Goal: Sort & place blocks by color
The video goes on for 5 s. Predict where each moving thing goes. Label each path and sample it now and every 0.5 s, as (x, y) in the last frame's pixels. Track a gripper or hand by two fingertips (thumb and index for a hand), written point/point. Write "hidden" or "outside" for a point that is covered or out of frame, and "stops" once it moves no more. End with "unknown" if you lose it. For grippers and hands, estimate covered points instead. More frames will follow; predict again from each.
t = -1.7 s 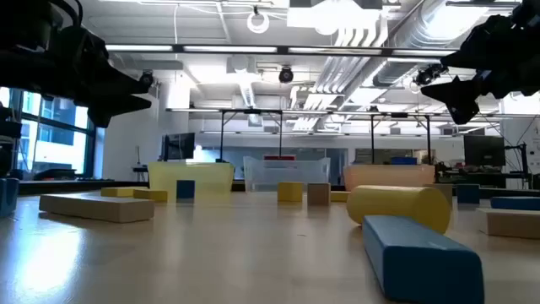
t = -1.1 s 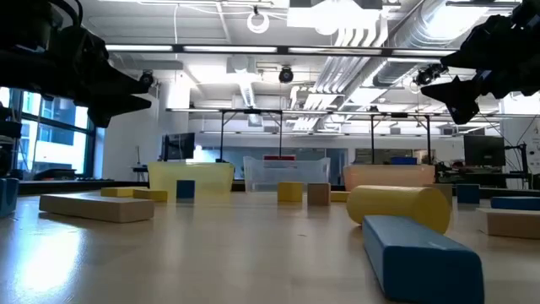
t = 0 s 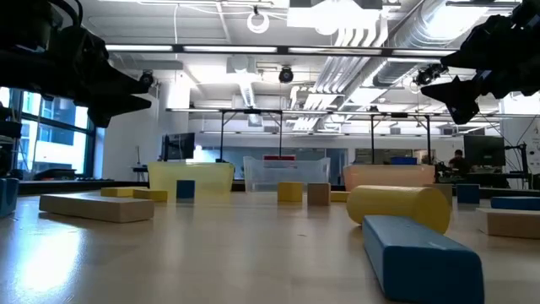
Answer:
robot's right gripper: (439, 65)/(421, 92) (439, 65)/(421, 92) (439, 65)/(421, 92) (439, 65)/(421, 92) (426, 74)/(415, 98) (422, 43)/(411, 71) (418, 8)/(416, 34) (416, 68)/(432, 85) (420, 118)/(443, 129) (425, 158)/(450, 160) (422, 185)/(448, 182)

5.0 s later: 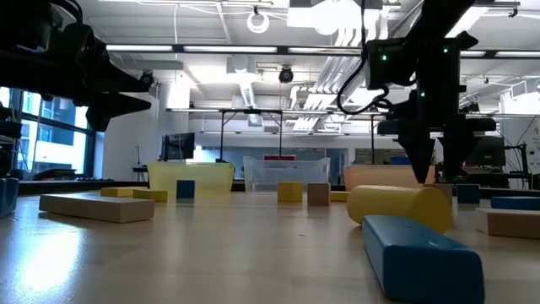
natural wooden block: (438, 195) (435, 192) (431, 189) (406, 169) (370, 137) (371, 145) hidden hidden hidden hidden hidden
robot's left gripper: (151, 106)/(149, 91) (151, 106)/(149, 91) (151, 106)/(149, 91) (151, 107)/(150, 91) (151, 107)/(150, 91) (151, 107)/(150, 91) (151, 107)/(150, 91) (152, 103)/(151, 86) (155, 77)/(154, 56) (153, 44)/(153, 24) (147, 70)/(152, 55)
robot's right gripper: (422, 185)/(448, 182) (425, 199)/(451, 194) (432, 203)/(444, 201) (393, 175)/(403, 174) (355, 135)/(363, 135) (365, 149)/(373, 149) (371, 176)/(378, 176) (374, 179)/(383, 178) (374, 175)/(385, 174) (350, 144)/(361, 145) (328, 118)/(339, 120)

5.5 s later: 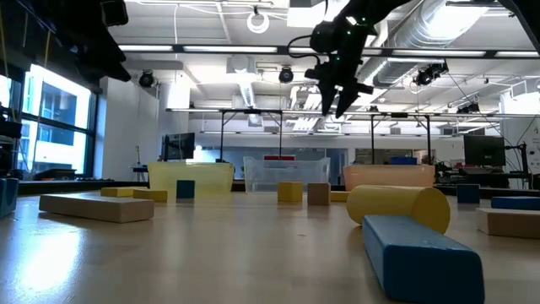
robot's left gripper: (129, 80)/(123, 63) (114, 77)/(99, 57) (90, 72)/(61, 47) (75, 41)/(27, 8) (25, 55)/outside (18, 126)/outside (23, 175)/outside (18, 177)/outside (23, 173)/outside outside (11, 176)/outside
robot's right gripper: (323, 117)/(335, 119) (310, 110)/(321, 115) (306, 98)/(317, 103) (302, 86)/(313, 93) (299, 83)/(312, 90) stops

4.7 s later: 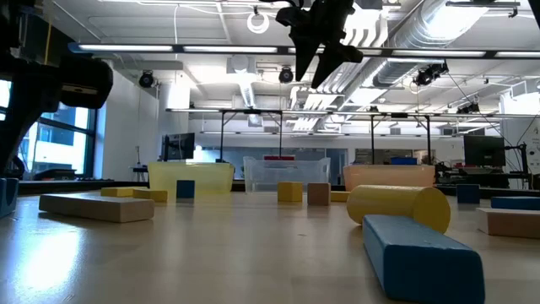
small blue block: (5, 198) (5, 198) (5, 198) hidden (59, 124) (140, 109) (157, 126) (174, 143) (185, 154) hidden hidden
robot's left gripper: outside outside outside outside (92, 125)/(66, 126) (181, 101)/(176, 102) (207, 111)/(209, 113) (199, 143)/(202, 146) (195, 152)/(199, 155) (197, 149)/(202, 153) (202, 123)/(208, 126)
robot's right gripper: (298, 82)/(312, 89) (298, 82)/(312, 89) (298, 82)/(312, 89) (298, 80)/(313, 87) (297, 74)/(313, 81) (298, 76)/(312, 82) (300, 81)/(312, 86) (298, 80)/(309, 87) (294, 74)/(308, 82) (293, 52)/(312, 65) (301, 25)/(326, 45)

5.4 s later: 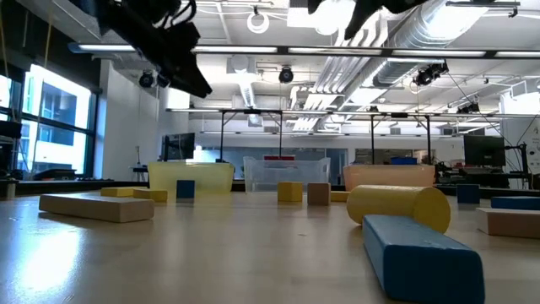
yellow cylinder: (398, 209) (398, 209) (398, 209) (397, 209) (357, 210) (320, 216) (319, 225) (329, 227) (329, 227) (320, 227) (305, 227)
long blue block: (419, 257) (419, 257) (419, 257) (419, 257) (425, 261) (432, 264) (437, 265) stops
hand on the left: outside outside outside outside outside outside (518, 180)/(512, 183) (505, 179)/(501, 183) (472, 180)/(468, 183) (452, 180)/(449, 183) (450, 180)/(447, 184)
robot's left gripper: (206, 96)/(210, 92) (203, 92)/(203, 86) (202, 92)/(202, 86) (202, 92)/(202, 86) (202, 92)/(201, 87) (202, 92)/(201, 87) (198, 96)/(197, 91) (191, 102)/(192, 95) (186, 104)/(193, 90) (176, 109)/(184, 95) (176, 109)/(183, 96)
robot's right gripper: (315, 18)/(348, 41) (327, 89)/(369, 105) (359, 180)/(406, 182) (372, 209)/(403, 206) (374, 205)/(391, 204) (315, 138)/(317, 139) (285, 121)/(304, 133) (307, 115)/(298, 131) (340, 100)/(292, 112) (342, 163)/(285, 165) (345, 207)/(284, 205)

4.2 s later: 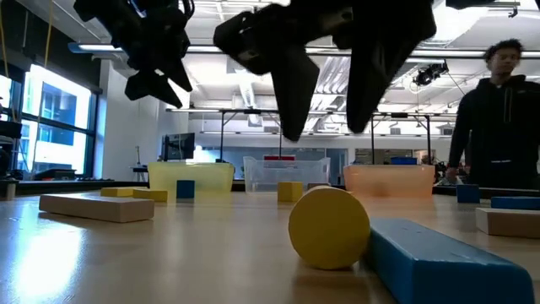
yellow cylinder: (329, 227) (314, 227) (299, 226) (285, 225) (265, 214) (248, 181) (243, 129) (273, 133) (290, 141) (289, 155) (293, 167)
long blue block: (437, 265) (437, 265) (437, 265) (441, 265) (448, 266) stops
hand on the left: (454, 180)/(451, 183) (451, 180)/(448, 184) (449, 180)/(446, 184) (445, 179)/(441, 183) (440, 178)/(436, 183) (440, 179)/(435, 184) outside (444, 179)/(440, 184) (459, 180)/(452, 185) (457, 177)/(451, 182) outside
hand on the right: outside outside outside outside outside (509, 182)/(513, 187) (508, 182)/(511, 187) (522, 182)/(525, 187) outside (507, 183)/(510, 187) outside
robot's left gripper: (181, 106)/(189, 92) (176, 109)/(183, 95) (174, 110)/(182, 97) (173, 111)/(181, 97) (173, 111)/(180, 98) (174, 112)/(178, 103) (175, 111)/(178, 105) (175, 112)/(182, 105) stops
robot's right gripper: (350, 132)/(295, 139) (351, 196)/(293, 195) (343, 204)/(279, 202) (342, 246)/(275, 240) (302, 240)/(272, 237) (241, 186)/(237, 185) (243, 137)/(246, 136) (273, 139)/(274, 137) (289, 144)/(291, 144) (288, 164)/(290, 164) (293, 171)/(295, 171)

